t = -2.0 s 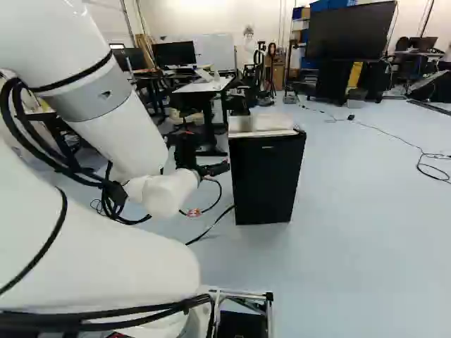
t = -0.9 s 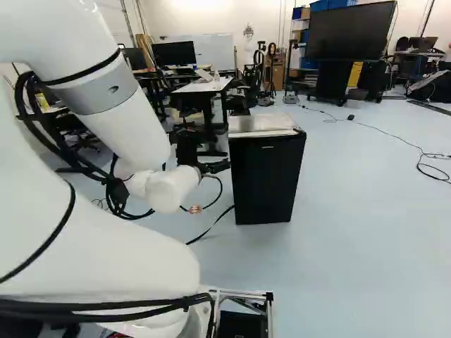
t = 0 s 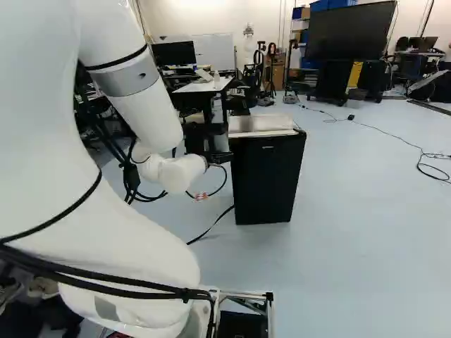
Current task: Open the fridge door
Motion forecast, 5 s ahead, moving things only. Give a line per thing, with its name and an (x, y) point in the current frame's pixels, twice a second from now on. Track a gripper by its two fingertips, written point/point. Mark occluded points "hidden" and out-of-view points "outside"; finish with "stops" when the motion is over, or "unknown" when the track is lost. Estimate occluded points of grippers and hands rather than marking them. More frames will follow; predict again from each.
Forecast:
black gripper with orange fingertips: (231, 153)/(198, 146) (233, 149)/(201, 143) (230, 147)/(199, 141) (225, 146)/(197, 140) (223, 146)/(195, 139) (223, 149)/(196, 140) (225, 154)/(200, 145) (229, 163)/(209, 150) (232, 163)/(214, 150) (235, 164)/(220, 149) (237, 163)/(222, 150)

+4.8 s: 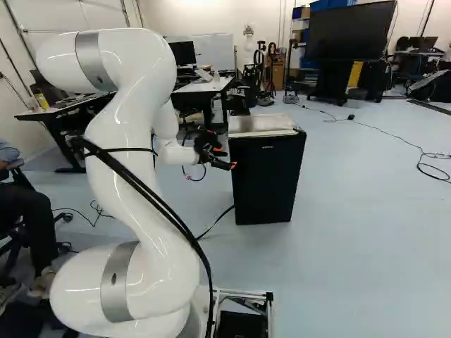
black gripper with orange fingertips: (236, 164)/(221, 149) (237, 162)/(222, 150) (237, 161)/(222, 150) (237, 160)/(222, 149) (237, 159)/(222, 148) (238, 158)/(223, 147) stops

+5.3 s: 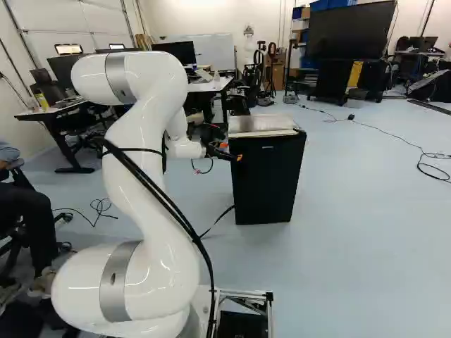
black mini fridge door: (266, 179) (269, 182) (272, 187) (276, 191) (281, 195) (284, 197) (285, 198) (285, 198) (285, 198) (287, 199) (290, 200)
black gripper with orange fingertips: (242, 157)/(228, 145) (250, 165)/(235, 150) (256, 176)/(242, 158) (259, 191)/(250, 170) (261, 207)/(258, 184) (263, 213)/(263, 189) (267, 209)/(266, 185) (268, 203)/(268, 180) (268, 196)/(268, 173) (277, 195)/(279, 171) (289, 195)/(292, 170)

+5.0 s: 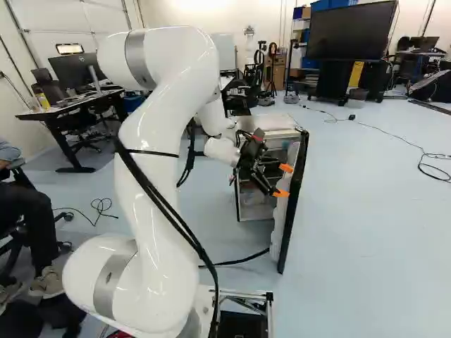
black mini fridge door: (290, 200) (299, 201) (306, 201) stops
black gripper with orange fingertips: (289, 195)/(292, 170) (301, 197)/(307, 172) (311, 198)/(319, 173) (306, 198)/(313, 173) (299, 192)/(299, 169) (290, 185)/(284, 165) (282, 180)/(272, 162) (282, 179)/(270, 161) (280, 175)/(266, 158) (276, 169)/(259, 153) (269, 164)/(247, 149)

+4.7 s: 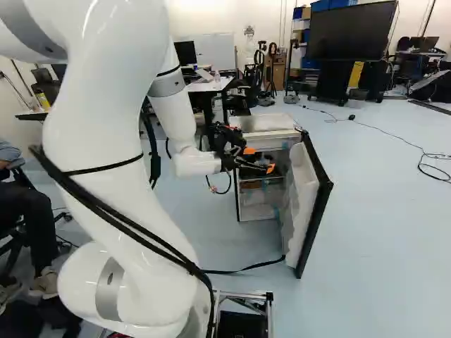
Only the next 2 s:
black gripper with orange fingertips: (274, 167)/(255, 151) (266, 161)/(242, 147) (256, 160)/(225, 149) (245, 159)/(210, 150) (235, 160)/(199, 152)

